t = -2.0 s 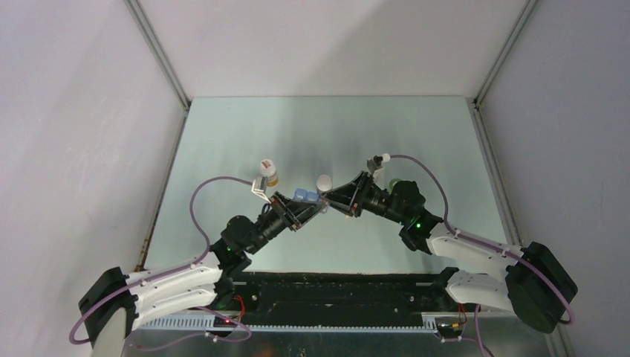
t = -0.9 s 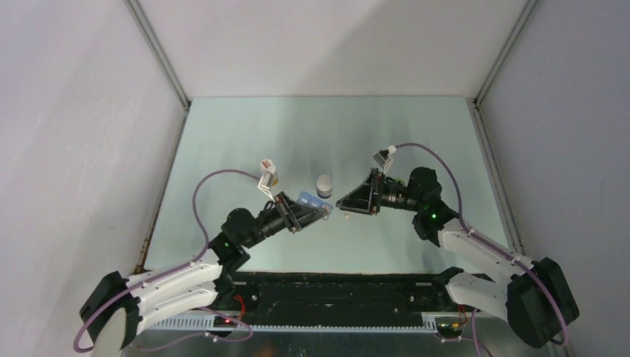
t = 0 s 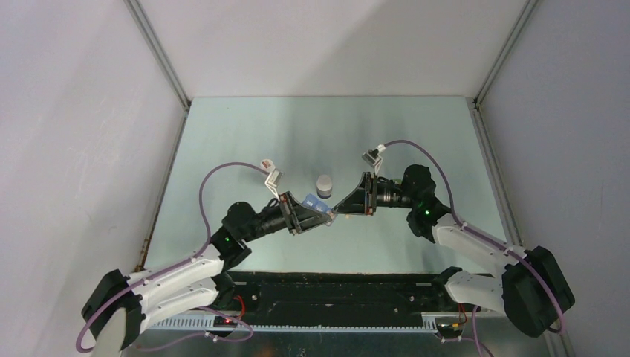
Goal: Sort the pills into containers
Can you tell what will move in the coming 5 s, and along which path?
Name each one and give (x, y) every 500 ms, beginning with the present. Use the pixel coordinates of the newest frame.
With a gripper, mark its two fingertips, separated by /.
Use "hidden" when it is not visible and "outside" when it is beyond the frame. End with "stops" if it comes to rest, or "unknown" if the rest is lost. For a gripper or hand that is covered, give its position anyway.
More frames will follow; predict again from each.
blue pill organizer: (319, 207) (319, 207) (319, 207) (318, 207) (318, 207) (319, 207) (319, 212) (318, 215) (317, 218) (316, 221) (315, 223)
robot's left gripper: (330, 216)/(331, 217) (330, 216)/(330, 216) (330, 216)/(330, 217) (330, 216)/(330, 216) (330, 216)/(330, 216) (330, 215)/(331, 215) (327, 211)/(329, 212) (299, 210)/(313, 207) (268, 214)/(288, 206) stops
robot's right gripper: (332, 210)/(332, 210) (330, 209)/(330, 210) (329, 210)/(329, 211) (327, 210)/(327, 210) (327, 209)/(327, 209) (328, 208)/(327, 209) (327, 211)/(327, 212) (326, 208)/(327, 209) (323, 215)/(326, 217) (322, 222)/(325, 223) (320, 222)/(325, 223)

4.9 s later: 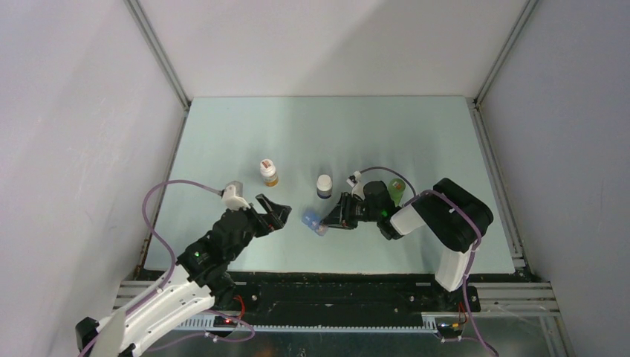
robot's left gripper: (268, 214)/(288, 207) (267, 214)/(288, 207) (267, 213)/(288, 207) (267, 214)/(287, 207) (266, 214)/(287, 207) (276, 215)/(293, 210) (293, 226)/(307, 223) (305, 230)/(315, 227) (305, 227)/(317, 225) (298, 219)/(312, 219) (306, 221)/(317, 222)

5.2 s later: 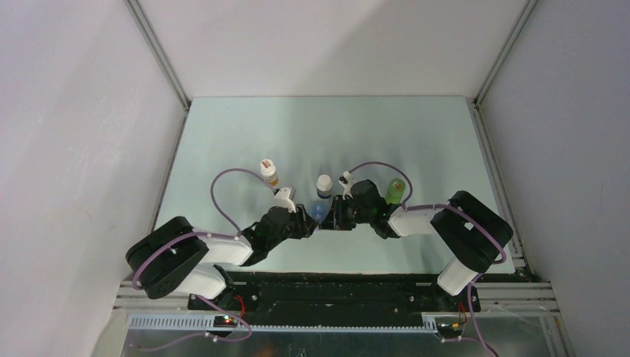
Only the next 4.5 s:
robot's left gripper: (308, 221)/(317, 221) (312, 220)/(318, 220) (313, 219)/(317, 219) (311, 217)/(314, 217) (311, 217)/(314, 216) (312, 218)/(314, 218) (310, 217)/(312, 216) (307, 221)/(316, 219) (298, 221)/(313, 219) (269, 210)/(293, 207)
robot's right gripper: (320, 226)/(323, 226) (324, 222)/(326, 222) (323, 220)/(324, 220) (321, 219)/(321, 219) (318, 219)/(321, 219) (320, 221)/(320, 222) (320, 220)/(320, 220) (319, 218)/(323, 219) (322, 215)/(331, 216) (355, 191)/(376, 194)

